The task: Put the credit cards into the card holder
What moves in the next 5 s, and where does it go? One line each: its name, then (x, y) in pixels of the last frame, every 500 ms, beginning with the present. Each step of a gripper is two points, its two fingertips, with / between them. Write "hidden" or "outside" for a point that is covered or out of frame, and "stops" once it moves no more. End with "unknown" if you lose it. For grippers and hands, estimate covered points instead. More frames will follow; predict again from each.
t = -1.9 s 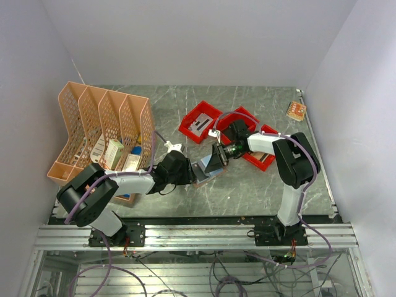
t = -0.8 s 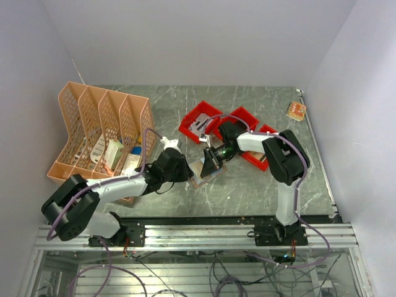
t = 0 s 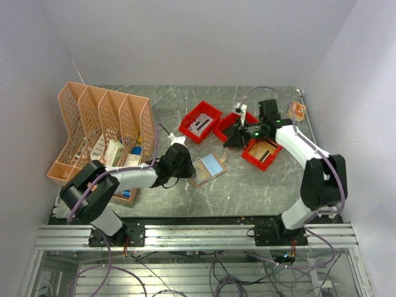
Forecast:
gold credit card with black stripe: (263, 152) (263, 152) (263, 152) (263, 152) (263, 152) (263, 152) (263, 152) (261, 152) (258, 155) stops
robot's left gripper: (193, 171)/(195, 170) (185, 157)/(192, 157) (181, 163)/(191, 162) (185, 170)/(193, 169) (186, 167)/(193, 167) (187, 166)/(194, 166) (203, 168)/(209, 168) (235, 166)/(240, 166) (244, 171)/(249, 171) stops
robot's right gripper: (223, 146)/(224, 144) (235, 137)/(238, 129) (234, 156)/(235, 148) (233, 156)/(234, 148) (256, 144)/(262, 136) (256, 151)/(263, 145) (256, 151)/(264, 146) (255, 152)/(260, 148) (254, 153)/(258, 150) (253, 150)/(256, 147) (251, 151)/(254, 149)

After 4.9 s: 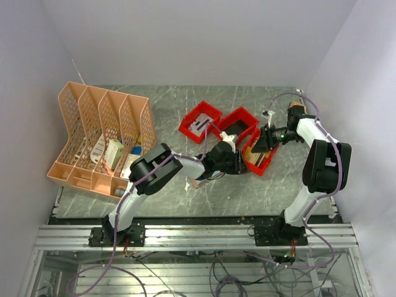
robot's right gripper: (252, 151)/(254, 149) (251, 154)/(254, 152) (250, 157)/(252, 155) (250, 159)/(252, 156) (250, 160)/(253, 156) (256, 151)/(261, 145) (252, 155)/(258, 150) (252, 155)/(257, 151) (249, 150)/(252, 147) (247, 154)/(249, 152) (246, 156)/(248, 153)

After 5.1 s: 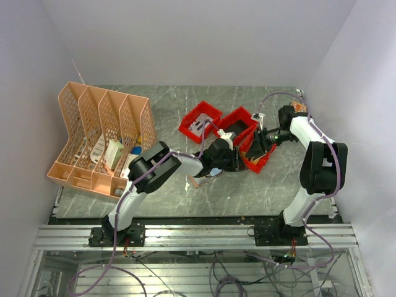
gold credit card with black stripe: (252, 155) (252, 155) (252, 155) (251, 155) (250, 150) (248, 144) (245, 141) (224, 160) (215, 169) (211, 170) (206, 170)
red bin with gold cards: (257, 150) (257, 150) (257, 150) (257, 150) (259, 146) (262, 143) (265, 140) stops
robot's left gripper: (242, 168)/(247, 168) (242, 168)/(247, 168) (242, 168)/(247, 168) (242, 168)/(247, 168) (246, 164)/(251, 164) (245, 158)/(254, 160) (221, 149)/(232, 159) (198, 165)/(210, 177) (201, 171)/(209, 179) (212, 178)/(212, 178) (207, 177)/(207, 177)
robot's right gripper: (246, 156)/(248, 154) (246, 155)/(248, 152) (249, 153)/(252, 148) (249, 157)/(250, 155) (261, 142)/(261, 142) (266, 131)/(266, 131) (250, 140)/(250, 139) (227, 159)/(227, 158) (220, 166)/(219, 166) (217, 169)/(217, 168) (221, 156)/(219, 147)

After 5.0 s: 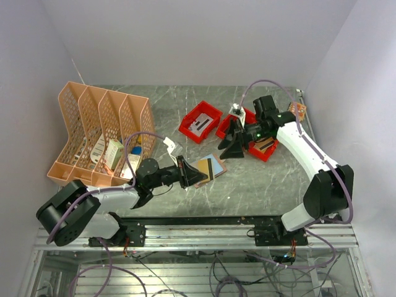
gold credit card with black stripe: (205, 170) (207, 165) (209, 162) (214, 160) (214, 162) (213, 164) (214, 163) (215, 162) (214, 165) stops
robot's left gripper: (207, 176)/(207, 176) (210, 172)/(210, 172) (205, 170)/(207, 173) (189, 173)/(197, 171) (189, 176)/(198, 173) (188, 173)/(195, 172) (181, 173)/(188, 173) (180, 171)/(192, 171) (185, 176)/(196, 174) (186, 173)/(194, 172) (187, 172)/(194, 171)
robot's right gripper: (220, 157)/(218, 148) (211, 161)/(210, 158) (209, 160)/(209, 159) (215, 155)/(215, 155) (214, 156)/(214, 156) (214, 157)/(214, 157) (213, 160)/(214, 160) (216, 157)/(216, 157) (215, 161)/(215, 161) stops

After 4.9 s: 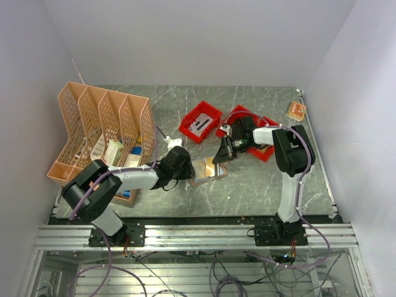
gold credit card with black stripe: (212, 166) (211, 167) (211, 167) (208, 168) (206, 169) (205, 171) hidden hidden hidden hidden hidden
robot's left gripper: (187, 172)/(194, 171) (187, 172)/(194, 171) (187, 172)/(194, 171) (188, 172)/(195, 171) (187, 171)/(195, 171) (211, 163)/(218, 163) (220, 166)/(224, 166) (217, 165)/(220, 165) (213, 165)/(217, 165) (208, 167)/(214, 165) (203, 166)/(210, 163)
robot's right gripper: (213, 162)/(213, 162) (212, 162)/(212, 162) (212, 164)/(212, 164) (210, 164)/(210, 164) (207, 164)/(208, 165) (206, 164)/(207, 165) (206, 164)/(207, 165) (206, 164)/(207, 165) (205, 164)/(207, 165) (204, 163)/(207, 165) (205, 159)/(208, 160)

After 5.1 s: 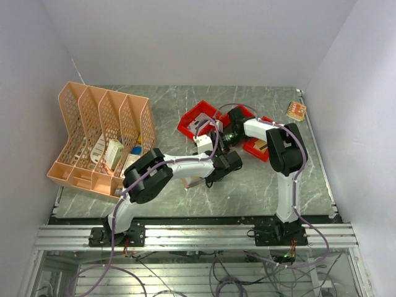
brown card holder: (200, 172) (202, 171) (201, 172) (201, 172) (202, 171) (202, 170) (202, 170) (202, 168) (201, 165) (199, 164) (197, 166)
robot's left gripper: (199, 166)/(206, 163) (187, 166)/(198, 163) (177, 174)/(180, 173) (181, 176)/(184, 175) (178, 173)/(187, 172) (179, 175)/(192, 170) (178, 175)/(190, 170) (180, 175)/(189, 172) (183, 174)/(192, 170) (184, 171)/(187, 170) (179, 166)/(184, 165)
robot's right gripper: (205, 159)/(208, 159) (207, 161)/(207, 161) (200, 166)/(200, 166) (198, 167)/(198, 167) (198, 163)/(199, 163) (211, 155)/(218, 142) (218, 159)/(222, 153) (219, 159)/(219, 159) (214, 147)/(214, 146) (198, 167)/(198, 166) (198, 181)/(198, 176)

